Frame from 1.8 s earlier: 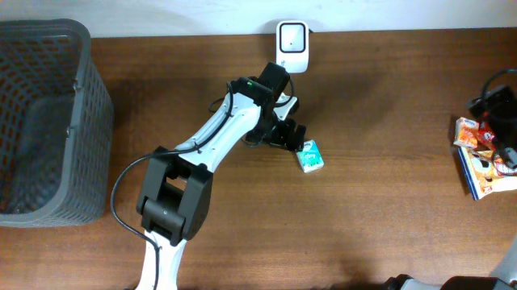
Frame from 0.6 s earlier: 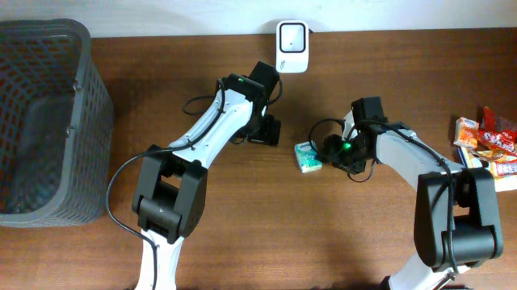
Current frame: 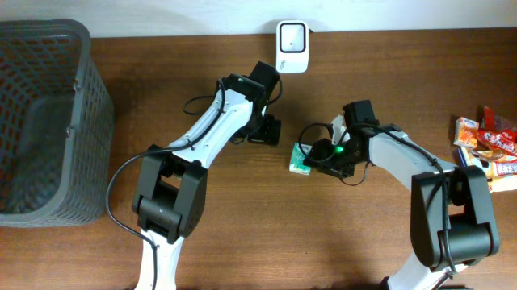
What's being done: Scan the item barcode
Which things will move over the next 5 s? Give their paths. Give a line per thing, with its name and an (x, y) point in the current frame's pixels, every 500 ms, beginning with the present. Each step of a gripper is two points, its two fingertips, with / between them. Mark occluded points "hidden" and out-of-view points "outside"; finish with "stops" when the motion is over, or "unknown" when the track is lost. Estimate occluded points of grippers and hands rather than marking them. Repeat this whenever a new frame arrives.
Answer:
teal tissue pack: (301, 159) (301, 159) hidden hidden hidden hidden (323, 161) stops
robot's left gripper: (238, 138)/(271, 142) (238, 138)/(271, 142) (238, 138)/(271, 142) (238, 137)/(272, 141) (213, 135)/(247, 135) (206, 135)/(240, 133) (205, 136)/(240, 134) (229, 137)/(258, 138) (292, 143)/(311, 150) (320, 153)/(325, 156) (325, 156)/(325, 156)
robot's right gripper: (304, 163)/(319, 169) (299, 163)/(313, 170) (301, 168)/(301, 168) (333, 149)/(334, 149) (337, 157)/(338, 157) (333, 164)/(334, 163) (319, 171)/(328, 167) (324, 122)/(363, 123) (393, 110)/(429, 128) (391, 118)/(426, 135) (387, 126)/(421, 142)

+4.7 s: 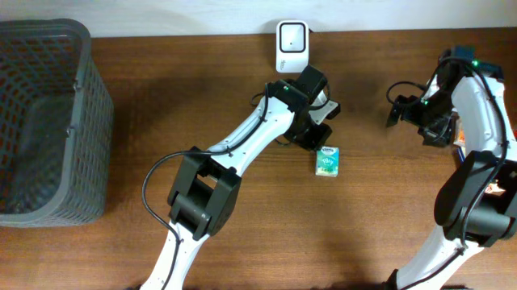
teal tissue pack: (327, 162) (327, 162) (326, 160) (322, 154) stops
robot's left gripper: (322, 147)/(322, 147) (326, 161)/(326, 161) (323, 160)/(323, 160) (309, 153)/(309, 153) (300, 151)/(300, 151) (237, 102)/(276, 108) (202, 81)/(244, 82) (182, 77)/(231, 79) (186, 124)/(232, 125) (255, 144)/(289, 154) (282, 146)/(315, 162)
robot's right gripper: (388, 125)/(422, 142) (387, 126)/(421, 142) (387, 126)/(421, 142) (387, 126)/(421, 142) (387, 126)/(421, 142) (387, 126)/(421, 142) (373, 126)/(403, 145) (353, 141)/(387, 157) (384, 147)/(427, 159) (455, 146)/(497, 174) (453, 145)/(493, 173)

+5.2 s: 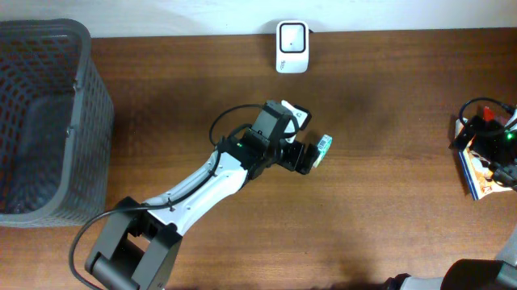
teal tissue pack: (320, 151) (320, 151) (320, 151) (318, 146) (308, 139) (287, 131) (283, 129) stops
robot's left gripper: (285, 137)/(318, 153) (285, 141)/(317, 156) (305, 142)/(333, 159) (311, 149)/(319, 154) (293, 136)/(303, 136) (252, 105)/(287, 108) (219, 118)/(257, 127) (211, 118)/(250, 128) stops
robot's right gripper: (453, 145)/(493, 173) (453, 145)/(493, 173) (452, 145)/(492, 173) (452, 145)/(492, 173) (452, 145)/(492, 173) (452, 145)/(492, 173) (452, 145)/(492, 173) (452, 145)/(492, 173) (452, 145)/(492, 173) (445, 125)/(478, 153) (352, 100)/(384, 112)

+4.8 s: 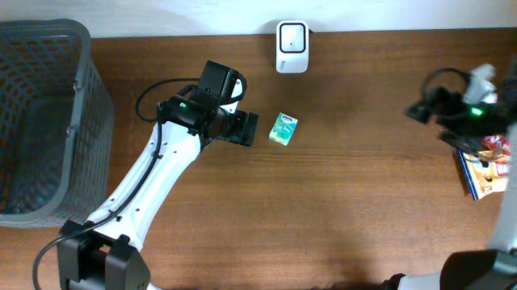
teal tissue pack: (283, 129) (283, 129) (283, 129) (283, 129) (280, 129) (288, 130) (322, 93) hidden hidden hidden hidden
robot's right gripper: (405, 111)/(437, 133) (313, 99)/(326, 105) (293, 121)/(305, 127) (282, 126)/(294, 132) (286, 130)/(287, 130) (295, 130)/(296, 130) (328, 86)/(328, 86) (323, 28)/(323, 28) (305, 37)/(305, 37) (318, 35)/(318, 35) (428, 31)/(428, 31)

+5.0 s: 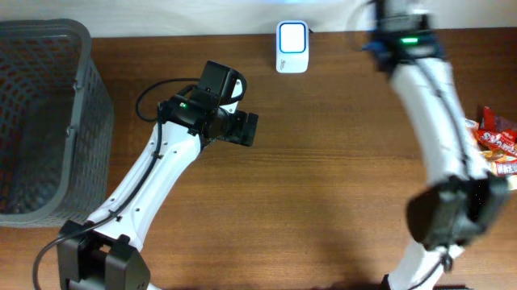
teal tissue pack: hidden hidden (506, 186) (502, 211) (502, 211) (502, 211) hidden (502, 211) stops
robot's right gripper: (428, 31)/(428, 31) outside outside (479, 122)/outside (416, 144)/(463, 170) (404, 141)/(449, 164) (399, 133)/(442, 150) (383, 172)/(421, 176) (376, 168)/(414, 170) (368, 174)/(404, 177) (369, 174)/(405, 177)

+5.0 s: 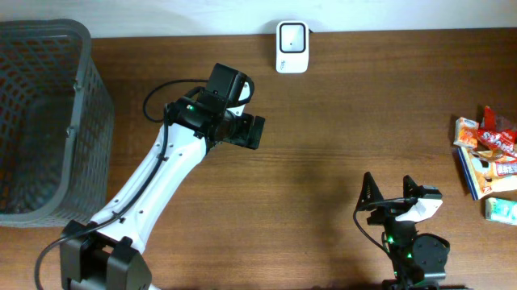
robot's left gripper: (217, 120)/(256, 131) (217, 120)/(256, 131) (217, 120)/(256, 131) (204, 134)/(243, 147) (168, 165)/(210, 184) (146, 178)/(193, 191) (142, 167)/(190, 176) (141, 178)/(185, 185) (141, 179)/(186, 186) (129, 183)/(174, 183) (128, 184)/(172, 182)

